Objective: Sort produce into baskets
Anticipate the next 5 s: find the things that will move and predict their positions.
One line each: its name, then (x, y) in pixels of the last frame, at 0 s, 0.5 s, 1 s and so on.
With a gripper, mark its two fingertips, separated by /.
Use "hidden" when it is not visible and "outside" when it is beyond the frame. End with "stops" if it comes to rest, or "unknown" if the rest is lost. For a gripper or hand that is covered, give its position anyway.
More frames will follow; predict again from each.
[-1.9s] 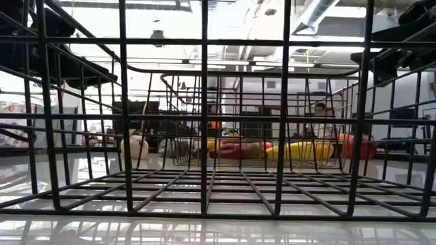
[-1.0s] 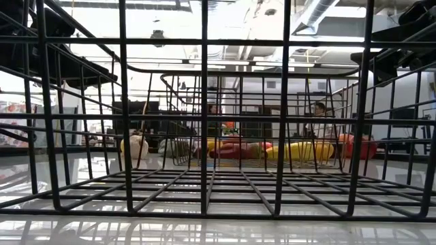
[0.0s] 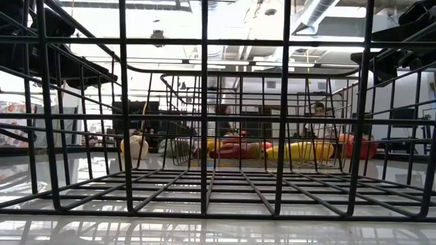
robot's left gripper: (116, 78)/(108, 74) (116, 78)/(108, 74) (116, 78)/(108, 74) (117, 73)/(109, 68) (119, 65)/(117, 51) (119, 70)/(118, 55) (124, 69)/(122, 56) (119, 106)/(117, 96) (143, 102)/(146, 97) (146, 120)/(147, 120) (144, 127)/(145, 128)
robot's right gripper: (372, 42)/(351, 62) (372, 42)/(351, 62) (372, 42)/(351, 62) (372, 42)/(351, 62) (372, 42)/(351, 62) (368, 28)/(349, 51) (355, 16)/(343, 41) (334, 34)/(328, 56) (313, 14)/(308, 31) outside (286, 7)/(283, 23)

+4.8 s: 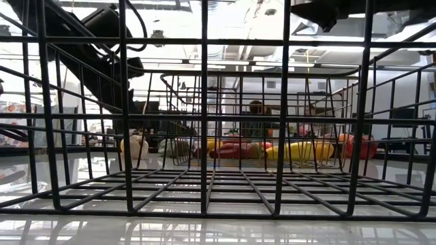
white radish: (138, 147) (138, 147) (138, 147) (138, 147) (138, 147) (138, 147) (138, 147) (138, 147) (137, 147) (135, 147) (140, 109)
robot's left gripper: (144, 127)/(146, 128) (142, 123)/(142, 124) (140, 134)/(133, 137) (140, 137)/(133, 144) (143, 135)/(139, 140) (155, 116)/(156, 118) (169, 101)/(171, 98) (161, 116)/(162, 115) (149, 149)/(147, 154) (144, 152)/(142, 157) (157, 122)/(157, 124)
robot's right gripper: outside/(290, 13) (284, 4)/(280, 21) (285, 10)/(281, 25) (286, 3)/(281, 19) outside/(281, 11) outside/(280, 7) outside/(280, 10) outside/(281, 10) outside/(281, 10) outside/(281, 13) outside/(281, 13)

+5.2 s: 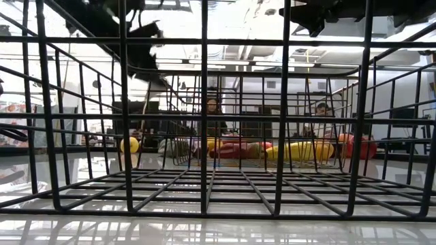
white radish: (144, 84) (173, 111) (201, 138) (217, 151) (215, 151) (215, 151) (215, 151) (215, 151) (215, 151) (215, 151) (230, 151)
dark eggplant: (174, 148) (174, 148) (174, 148) (174, 148) (174, 148) (174, 148) (172, 148) (178, 139) (194, 117) (211, 94) (213, 121)
robot's left gripper: (168, 86)/(171, 86) (223, 69)/(226, 61) (229, 69)/(234, 59) (180, 84)/(186, 82) (160, 128)/(165, 131) (173, 138)/(169, 141) (171, 147)/(164, 149) (161, 154)/(156, 156) (174, 98)/(173, 98) (218, 76)/(217, 67) (211, 70)/(214, 65)
robot's right gripper: outside/(281, 14) outside/(280, 13) (286, 1)/(280, 19) (286, 13)/(280, 28) (289, 0)/(281, 18) (289, 3)/(281, 20) (289, 2)/(281, 19) (290, 1)/(281, 19) (289, 0)/(281, 18) (290, 1)/(281, 19) (290, 4)/(282, 22)

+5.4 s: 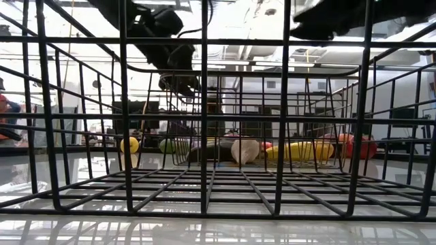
white radish: (245, 150) (245, 150) (245, 150) (243, 150) (239, 150) (235, 150) stops
orange-yellow mango: (317, 150) (317, 150) (317, 150) (322, 150) (330, 150) (338, 149) (341, 149) (340, 148) (325, 135) (304, 90) (298, 39)
robot's left gripper: (195, 96)/(201, 89) (183, 68)/(189, 60) (184, 64)/(190, 54) (185, 64)/(190, 54) (183, 67)/(189, 58) (184, 67)/(189, 57) (183, 67)/(189, 57) (185, 64)/(190, 53) (187, 62)/(190, 47) (187, 64)/(189, 49) (186, 65)/(188, 52)
robot's right gripper: (296, 22)/(290, 36) (318, 82)/(328, 86) (315, 121)/(326, 121) (310, 140)/(322, 141) (318, 141)/(330, 142) (334, 136)/(339, 136) (336, 127)/(343, 130) (343, 151)/(352, 149) (329, 140)/(337, 140) (309, 98)/(317, 100) (296, 14)/(290, 38)

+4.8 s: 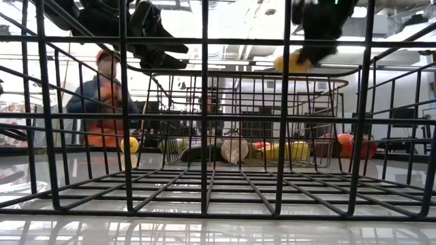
orange-yellow mango: (292, 63) (308, 1) (332, 133) (351, 140) (370, 148) (381, 152) stops
robot's left gripper: (186, 66)/(188, 52) (186, 66)/(188, 51) (186, 65)/(188, 51) (186, 66)/(188, 52) (186, 66)/(188, 53) (183, 58)/(186, 45) (178, 71)/(185, 64) (149, 115)/(159, 113) (125, 120)/(143, 120) (118, 130)/(140, 129) (115, 139)/(137, 136)
robot's right gripper: (299, 62)/(304, 70) outside/(309, 23) outside/(305, 37) (336, 23)/(326, 44) (340, 77)/(341, 84) (314, 67)/(320, 78) (304, 42)/(307, 55) (296, 52)/(299, 62) (295, 48)/(298, 59) (295, 38)/(295, 51) (293, 30)/(293, 45)

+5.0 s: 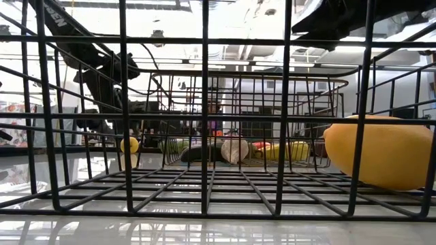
yellow lemon: (129, 145) (129, 145) (128, 145) (135, 132) (170, 69) (172, 82) (166, 113) (161, 145) (140, 147) stops
robot's left gripper: (115, 139)/(137, 136) (118, 143)/(140, 142) (119, 143)/(138, 143) (123, 143)/(134, 143) (167, 77)/(173, 70) (160, 21)/outside (164, 34)/outside (168, 71)/(174, 67) (156, 112)/(163, 110) (166, 132)/(177, 131) (164, 142)/(177, 143)
robot's right gripper: (293, 30)/(293, 45) (293, 29)/(292, 43) (293, 29)/(292, 43) (293, 30)/(293, 44) (304, 24)/(302, 39) (305, 23)/(304, 39) (305, 28)/(304, 43) (305, 28)/(304, 43) (305, 29)/(304, 43) (306, 33)/(305, 46) (307, 36)/(307, 49)

